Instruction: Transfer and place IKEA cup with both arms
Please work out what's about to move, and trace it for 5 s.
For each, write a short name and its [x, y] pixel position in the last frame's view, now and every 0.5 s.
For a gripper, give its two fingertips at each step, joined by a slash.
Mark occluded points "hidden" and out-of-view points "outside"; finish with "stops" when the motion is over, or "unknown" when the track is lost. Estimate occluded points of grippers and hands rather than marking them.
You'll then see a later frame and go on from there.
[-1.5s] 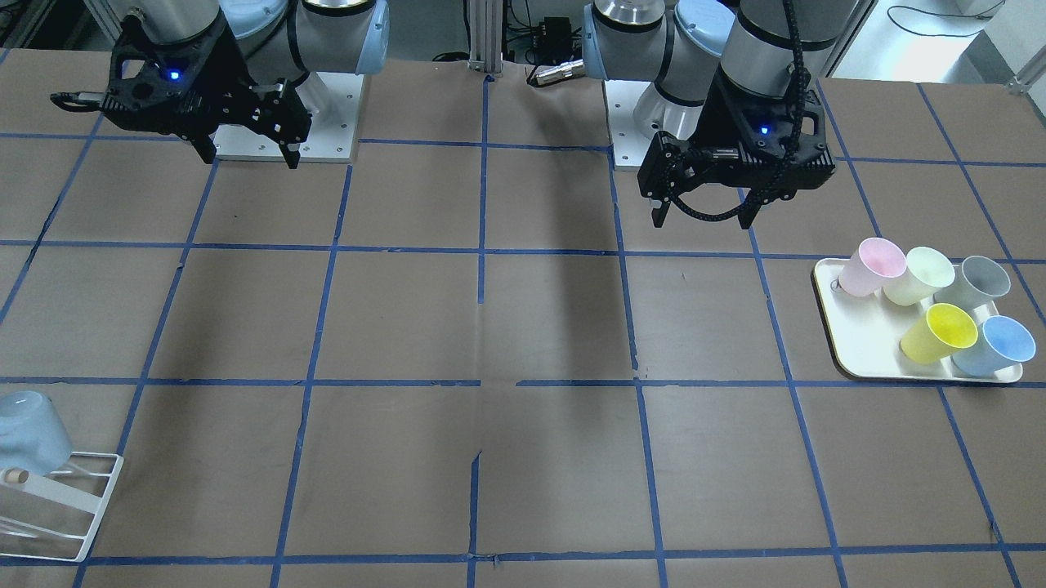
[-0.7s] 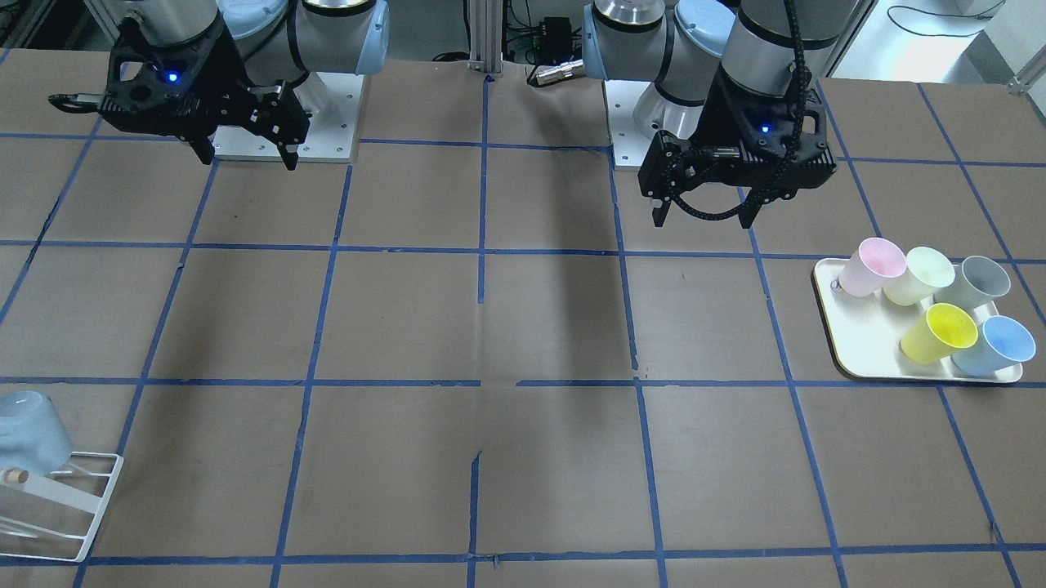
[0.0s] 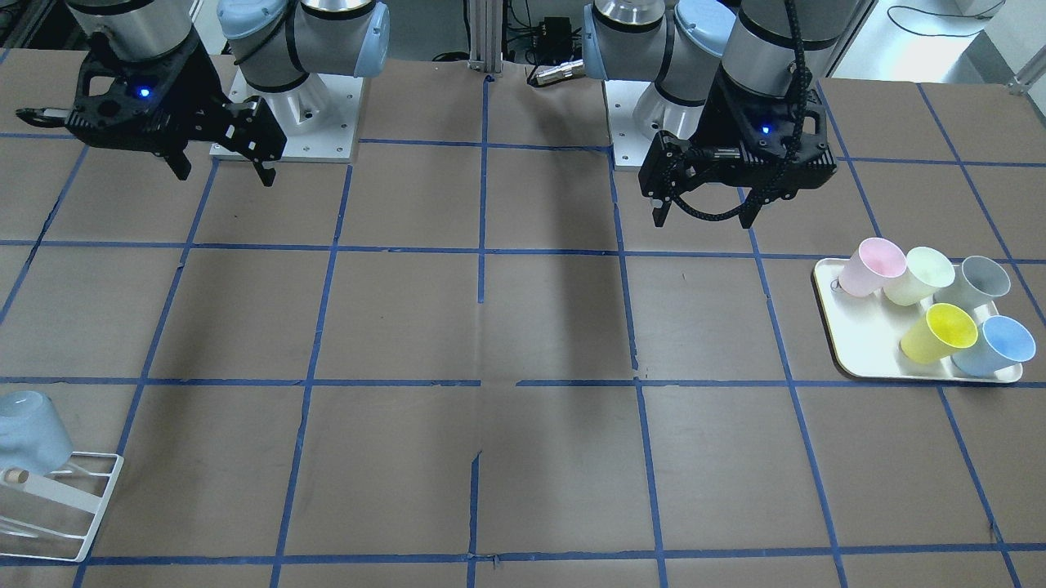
robot's right gripper: [266, 182]/[188, 177] [183, 249]/[100, 250] [110, 323]/[22, 329] [81, 350]/outside [68, 384]/outside [75, 391]/outside [82, 396]/outside [78, 398]/outside [74, 400]/[3, 414] [67, 404]/outside [66, 408]/outside

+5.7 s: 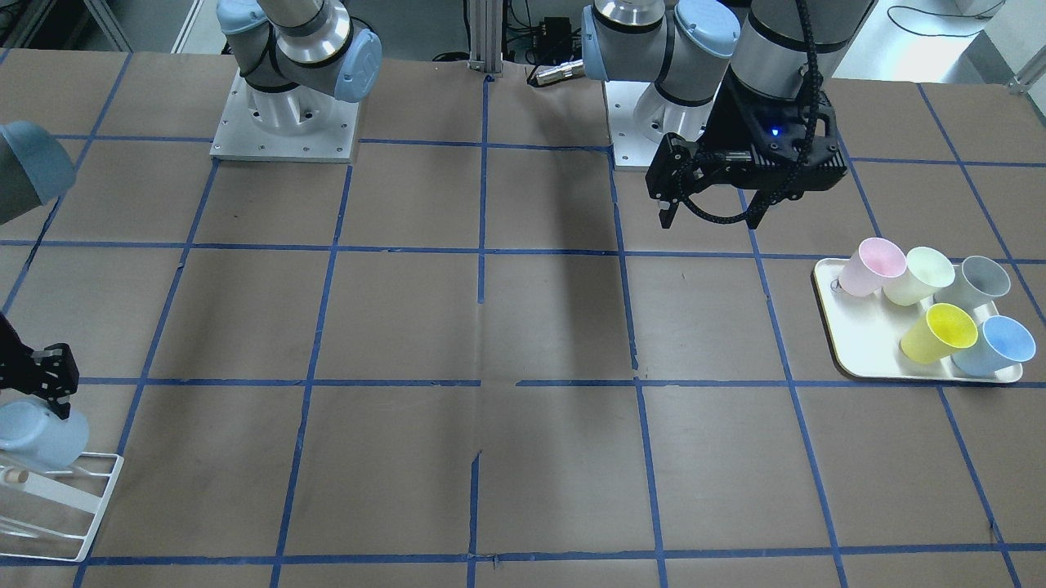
light blue cup: [41, 436] [32, 420] [23, 405] [37, 384] [140, 342] [234, 305] [295, 282] [356, 260] [394, 246] [419, 236] [434, 232]
robot's left gripper: [746, 225]/[668, 224] [746, 224]/[668, 224] [745, 225]/[668, 224] [738, 224]/[662, 222] [721, 218]/[659, 210] [709, 220]/[661, 205] [675, 234]/[645, 203] [601, 226]/[588, 185] [544, 219]/[537, 165] [493, 241]/[477, 187] [478, 246]/[461, 201]
robot's right gripper: [68, 413]/[2, 426] [59, 415]/outside [34, 410]/outside [27, 352]/outside [113, 304]/[53, 325] [257, 265]/[223, 300] [318, 231]/[313, 270] [340, 227]/[356, 258] [369, 225]/[387, 251] [406, 210]/[420, 235] [413, 209]/[426, 233]

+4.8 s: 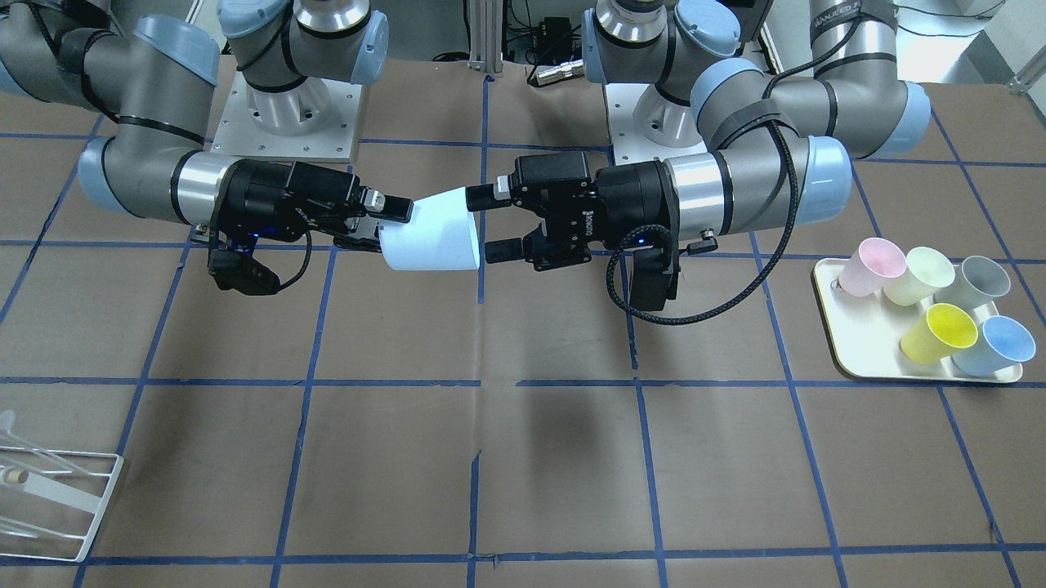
light blue cup: [431, 232] [436, 232] [441, 232] [444, 231] [446, 228] [448, 225] [472, 237] [529, 269] [620, 283] [707, 296] [793, 309]
robot's left gripper: [484, 249]/[467, 200] [468, 232]/[449, 188] [455, 218]/[434, 173] [436, 204]/[429, 192] [438, 201]/[437, 197] [440, 201]/[439, 198] [459, 215]/[458, 213] [518, 250]/[516, 248] [597, 267]/[594, 265] [731, 269]/[728, 268] [840, 280]/[837, 280]
robot's right gripper: [411, 209]/[425, 233] [413, 210]/[426, 232] [422, 206]/[433, 228] [424, 206]/[436, 227] [424, 206]/[436, 227] [412, 201]/[431, 228] [373, 220]/[396, 241] [337, 256]/[338, 262] [312, 254]/[284, 246] [301, 232]/[242, 215] [275, 180]/[198, 171]

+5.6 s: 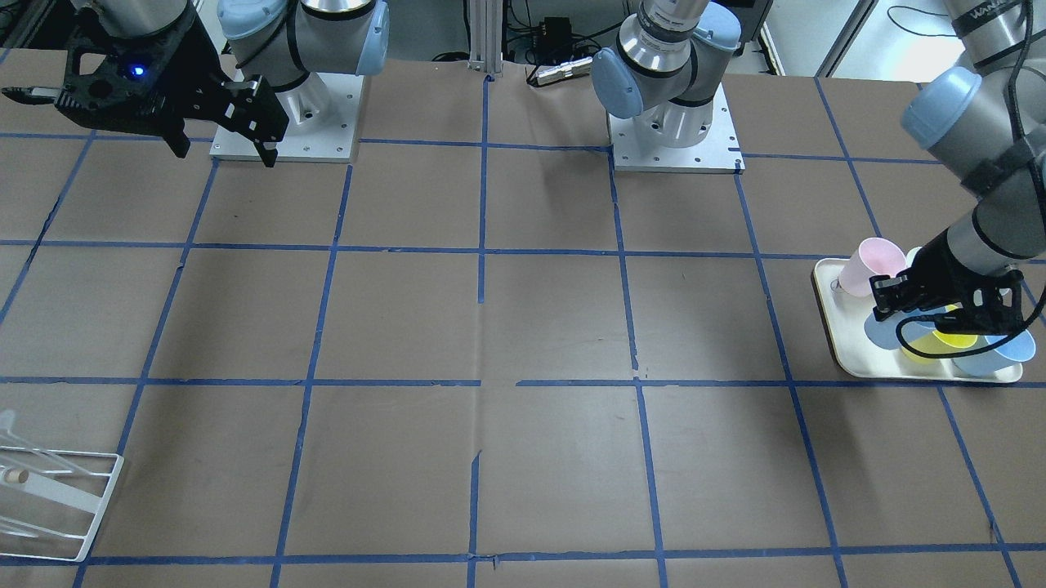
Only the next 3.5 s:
light blue cup: [897, 325] [897, 333] [897, 340] [885, 338] [873, 337] stops
robot's left gripper: [879, 314]/[876, 314] [892, 325]/[889, 325] [883, 328]/[880, 328] [878, 328]/[873, 328] [906, 323]/[857, 322] [915, 317]/[858, 316] [903, 294]/[840, 290] [822, 255]/[751, 253]

